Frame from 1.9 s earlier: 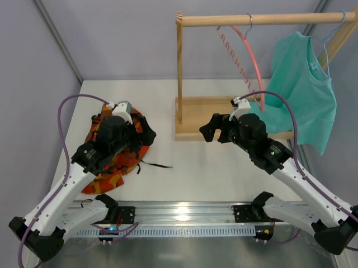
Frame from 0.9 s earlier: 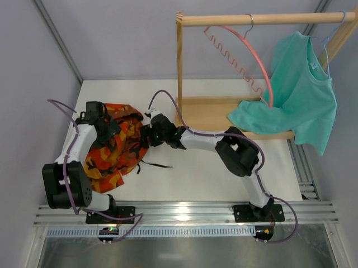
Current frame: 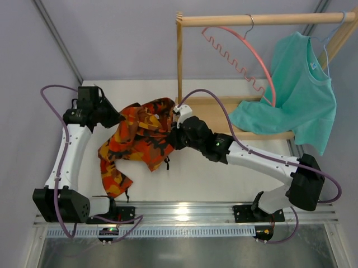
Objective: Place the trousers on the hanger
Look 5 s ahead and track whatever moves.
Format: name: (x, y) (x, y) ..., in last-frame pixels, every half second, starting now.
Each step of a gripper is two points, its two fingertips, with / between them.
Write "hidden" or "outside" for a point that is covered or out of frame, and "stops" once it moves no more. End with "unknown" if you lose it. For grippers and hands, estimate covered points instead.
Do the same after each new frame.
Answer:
orange camouflage trousers: (137, 140) (133, 143) (129, 146) (129, 147) (131, 147) (132, 148) (132, 150) (131, 154) (131, 155) (131, 155) (144, 149)
robot's left gripper: (122, 118)/(122, 118) (118, 131)/(118, 130) (116, 126)/(118, 124) (110, 128)/(120, 120) (130, 122)/(130, 122) (148, 111)/(148, 111) (128, 128)/(128, 128) (125, 132)/(125, 131) (127, 133)/(127, 133) (128, 132)/(128, 132) (142, 128)/(142, 128)
robot's right gripper: (168, 139)/(169, 138) (183, 157)/(192, 154) (167, 137)/(177, 134) (158, 134)/(167, 132) (166, 139)/(166, 139) (150, 142)/(150, 142) (124, 165)/(131, 160) (163, 132)/(175, 130) (162, 127)/(174, 131) (162, 130)/(167, 131) (180, 137)/(180, 137)

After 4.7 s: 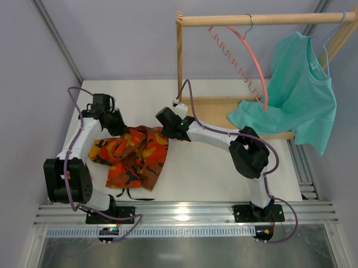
orange camouflage trousers: (131, 155) (149, 147) (135, 153) (131, 156) (131, 156) (131, 156) (129, 153) (126, 152) (125, 152) (130, 141) (140, 137)
robot's left gripper: (129, 132)/(129, 132) (152, 122)/(153, 122) (124, 126)/(125, 125) (106, 130)/(118, 123) (138, 132)/(155, 131) (151, 139)/(164, 140) (127, 129)/(127, 129) (114, 133)/(114, 133) (108, 133)/(108, 133) (94, 117)/(94, 117) (106, 109)/(107, 109)
robot's right gripper: (165, 133)/(165, 133) (184, 134)/(184, 134) (149, 137)/(149, 137) (143, 158)/(152, 153) (179, 146)/(191, 145) (187, 150)/(198, 150) (173, 144)/(184, 144) (164, 142)/(175, 144) (165, 141)/(170, 142) (182, 125)/(182, 125) (211, 126)/(211, 126)

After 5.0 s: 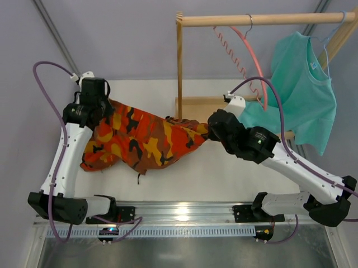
orange camouflage trousers: (140, 137) (144, 142) (147, 155) (147, 155) (147, 155) (147, 155) (146, 153) (173, 150) (201, 166) (198, 167) (196, 168)
robot's left gripper: (107, 109)/(107, 109) (105, 114)/(105, 114) (105, 137)/(105, 136) (109, 137)/(110, 137) (112, 137)/(112, 137) (113, 137)/(113, 137) (111, 134)/(111, 134) (123, 126)/(123, 126) (144, 132)/(154, 127) (144, 136)/(156, 129) (154, 144)/(164, 137)
robot's right gripper: (211, 126)/(211, 126) (201, 128)/(207, 128) (201, 138)/(213, 145) (212, 134)/(221, 143) (207, 134)/(215, 143) (211, 140)/(211, 140) (212, 135)/(212, 135) (250, 139)/(250, 139) (282, 130)/(282, 130) (273, 146)/(273, 146) (258, 145)/(258, 145)

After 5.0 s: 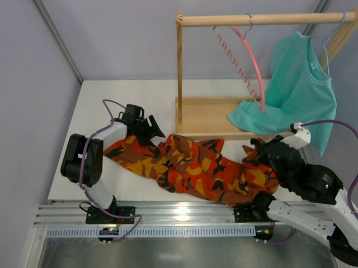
orange camouflage trousers: (196, 168) (196, 168) (196, 168) (183, 161) (167, 154) (170, 162) (171, 167) (170, 167) (170, 166) (174, 157) (182, 155)
robot's left gripper: (154, 144)/(165, 137) (160, 146)/(170, 140) (160, 146)/(170, 141) (135, 126)/(135, 126) (117, 139)/(117, 139) (89, 135)/(104, 127) (94, 134)/(103, 128) (93, 138)/(101, 132) (92, 133)/(92, 133) (64, 111)/(64, 111) (43, 107)/(43, 107)
robot's right gripper: (258, 145)/(258, 145) (254, 152)/(254, 152) (253, 155)/(253, 155) (250, 136)/(250, 136) (261, 135)/(261, 135) (263, 140)/(263, 140) (251, 142)/(251, 142) (246, 141)/(246, 141) (250, 139)/(250, 139) (280, 131)/(280, 131) (318, 119)/(318, 119)

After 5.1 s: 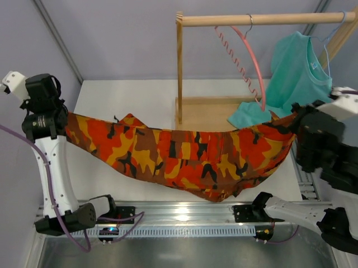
orange camouflage trousers: (184, 155) (184, 159) (185, 159) (185, 160) (185, 160) (185, 159) (185, 157) (185, 150) (186, 146) stops
pink hanger: (243, 63) (233, 46) (240, 62) (242, 62) (243, 62) (240, 63) (241, 63) (240, 65) (237, 64) stops
robot's left gripper: (48, 104)/(48, 104) (66, 108)/(66, 108) (67, 107)/(67, 107) (72, 110)/(72, 110) (75, 113)/(75, 113) (69, 106)/(69, 106) (68, 104)/(68, 104) (56, 102)/(56, 102) (66, 100)/(66, 100) (71, 108)/(71, 108) (75, 112)/(82, 104)
robot's right gripper: (301, 108)/(301, 108) (261, 113)/(261, 113) (269, 116)/(269, 116) (269, 128)/(269, 128) (270, 125)/(270, 125) (269, 117)/(269, 117) (274, 111)/(274, 111) (277, 107)/(277, 107) (271, 98)/(271, 98) (263, 94)/(263, 94) (251, 99)/(259, 106)

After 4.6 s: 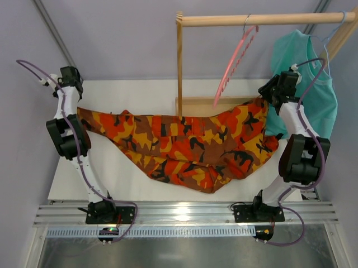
pink hanger: (236, 61) (235, 62) (234, 63) (231, 62) (235, 63) (243, 62) (243, 61) (241, 64) (237, 63) (233, 62) (238, 64)
robot's left gripper: (70, 107)/(72, 105) (80, 117)/(87, 109) (109, 148)/(116, 142) (118, 150)/(123, 144) (120, 152)/(125, 147) (117, 152)/(123, 146) (125, 157)/(131, 151) (123, 159)/(128, 152) (115, 155)/(121, 148) (117, 160)/(123, 154) (120, 159)/(126, 152)
robot's right gripper: (260, 90)/(263, 94) (253, 103)/(260, 111) (239, 128)/(244, 131) (194, 152)/(198, 151) (151, 137)/(156, 134) (143, 144)/(148, 140) (143, 151)/(148, 147) (139, 154)/(144, 149) (137, 158)/(142, 153) (141, 151)/(141, 151) (142, 145)/(142, 145)

